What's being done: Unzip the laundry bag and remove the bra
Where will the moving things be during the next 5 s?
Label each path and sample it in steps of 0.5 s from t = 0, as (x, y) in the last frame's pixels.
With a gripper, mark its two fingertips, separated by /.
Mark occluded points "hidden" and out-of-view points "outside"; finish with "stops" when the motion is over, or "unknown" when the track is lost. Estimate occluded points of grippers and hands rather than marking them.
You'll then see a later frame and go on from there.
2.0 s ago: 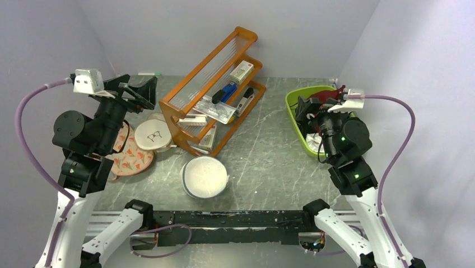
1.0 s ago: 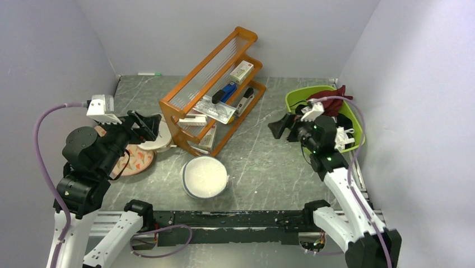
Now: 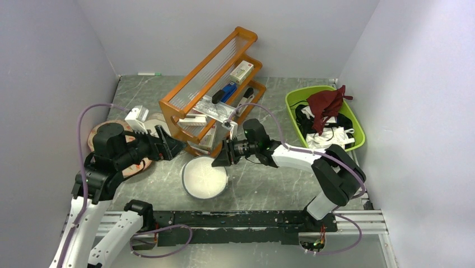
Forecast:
white round mesh laundry bag: (205, 178) (213, 176) (226, 169) (236, 162) stops
robot's left gripper: (170, 142)/(186, 143) (181, 143)/(193, 144) (197, 144)/(209, 146) (235, 160)/(251, 172) (247, 176)/(261, 188) (245, 174)/(255, 182) (245, 175)/(245, 175) (241, 170)/(241, 170) stops
robot's right gripper: (212, 165)/(214, 163) (227, 166)/(227, 165) (241, 158)/(242, 158) (250, 155)/(251, 155) (251, 156)/(252, 156) (251, 157)/(252, 157) (251, 158)/(254, 157) (253, 156)/(259, 151) (248, 166)/(252, 158) (244, 168)/(247, 162) (245, 163)/(246, 161)

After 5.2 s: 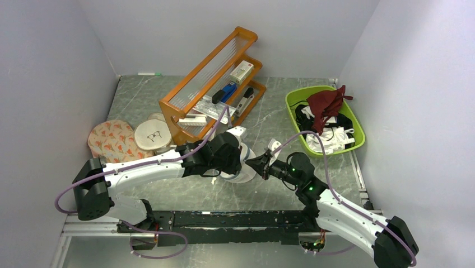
robot's left gripper: (241, 168)/(241, 168) (240, 169)/(240, 169) (236, 168)/(245, 173) (242, 156)/(253, 162) (241, 161)/(248, 164) (244, 165)/(244, 165) (245, 167)/(245, 167) (242, 166)/(242, 166) (239, 167)/(242, 169) (245, 157)/(255, 162) (245, 156)/(255, 161)
robot's right gripper: (246, 161)/(247, 160) (257, 152)/(258, 152) (255, 151)/(256, 151) (248, 158)/(249, 157) (247, 159)/(247, 158) (247, 158)/(248, 158) (252, 151)/(252, 150) (254, 144)/(255, 144) (257, 142)/(257, 142) (253, 150)/(254, 150) (255, 153)/(255, 152)

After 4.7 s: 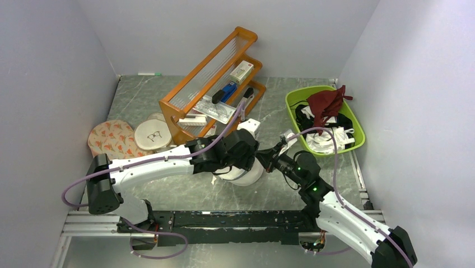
robot's left gripper: (243, 155)/(254, 161) (246, 157)/(255, 162) (252, 158)/(252, 158) (249, 162)/(249, 162) (242, 163)/(242, 163) (244, 161)/(253, 166) (251, 155)/(259, 160) (253, 158)/(253, 158) (251, 161)/(251, 161) (246, 164)/(246, 164) (247, 164)/(253, 168)
robot's right gripper: (254, 152)/(254, 151) (255, 153)/(255, 153) (256, 153)/(257, 153) (258, 144)/(259, 144) (261, 139)/(261, 139) (258, 148)/(259, 148) (256, 152)/(257, 152) (255, 153)/(255, 153) (256, 147)/(256, 147) stops

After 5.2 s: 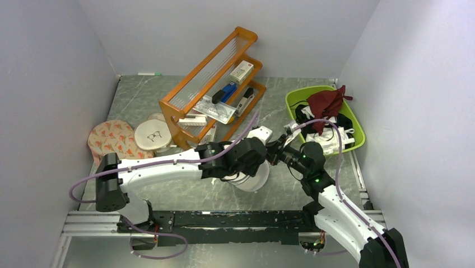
white round mesh laundry bag: (246, 169) (246, 170) (246, 170) (246, 170) (246, 173) (247, 173) (247, 173) (246, 172) (245, 170) (243, 168) (235, 172)
white bra: hidden hidden hidden hidden (244, 172) (246, 173) (247, 173) (246, 171) (248, 167) (249, 163) (242, 166)
robot's left gripper: (252, 162)/(259, 166) (252, 158)/(256, 161) (250, 159)/(255, 163) (250, 161)/(250, 161) (249, 159)/(249, 159) (247, 161)/(247, 161) (242, 157)/(242, 157) (240, 153)/(240, 153) (231, 148)/(231, 148) (229, 154)/(229, 154) (210, 168)/(210, 168)
robot's right gripper: (256, 146)/(257, 146) (255, 150)/(256, 150) (255, 151)/(255, 150) (255, 151)/(255, 151) (254, 144)/(254, 144) (251, 140)/(260, 136) (260, 154)/(277, 155) (256, 183)/(273, 183) (268, 170)/(279, 172) (271, 153)/(272, 153) (249, 151)/(249, 151)

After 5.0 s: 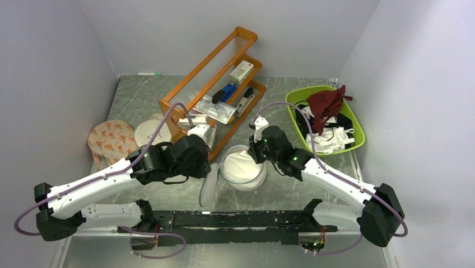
white round mesh laundry bag: (235, 172) (226, 177) (227, 176) (227, 172) (227, 172) (229, 172) stops
robot's left gripper: (210, 169)/(210, 169) (184, 167)/(198, 169) (206, 170)/(223, 174) (212, 167)/(229, 172) (208, 162)/(225, 168) (209, 168)/(225, 174) (213, 173)/(230, 177) (221, 176)/(233, 179) stops
robot's right gripper: (248, 151)/(249, 151) (246, 155)/(246, 154) (248, 156)/(251, 154) (249, 152)/(259, 146) (241, 159)/(248, 154) (239, 163)/(249, 157) (239, 159)/(250, 153) (235, 165)/(246, 158) (237, 162)/(249, 156) (250, 157)/(261, 152) (252, 155)/(256, 153)

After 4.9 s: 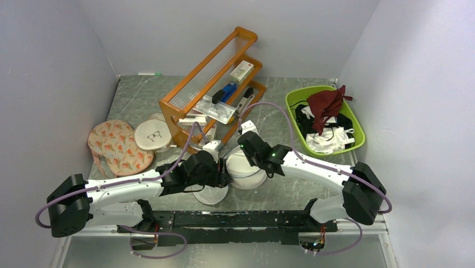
white bra: (244, 164) (242, 161) (240, 157) (249, 146) (265, 132) (280, 117) (303, 117) (316, 121) (318, 125) stops
robot's left gripper: (223, 177)/(232, 179) (223, 177)/(232, 179) (222, 176)/(232, 179) (220, 174)/(233, 179) (218, 175)/(232, 180) (216, 176)/(230, 181) (214, 174)/(228, 180) (213, 174)/(227, 179) (212, 174)/(226, 179) (214, 173)/(228, 178) (215, 172)/(230, 177)
robot's right gripper: (251, 155)/(256, 153) (251, 152)/(252, 151) (245, 149)/(245, 149) (246, 135)/(247, 134) (261, 118)/(261, 118) (294, 104)/(295, 104) (331, 89)/(332, 90) (332, 114)/(333, 114) (323, 129)/(324, 129) (329, 114)/(339, 123) (317, 110)/(335, 121)

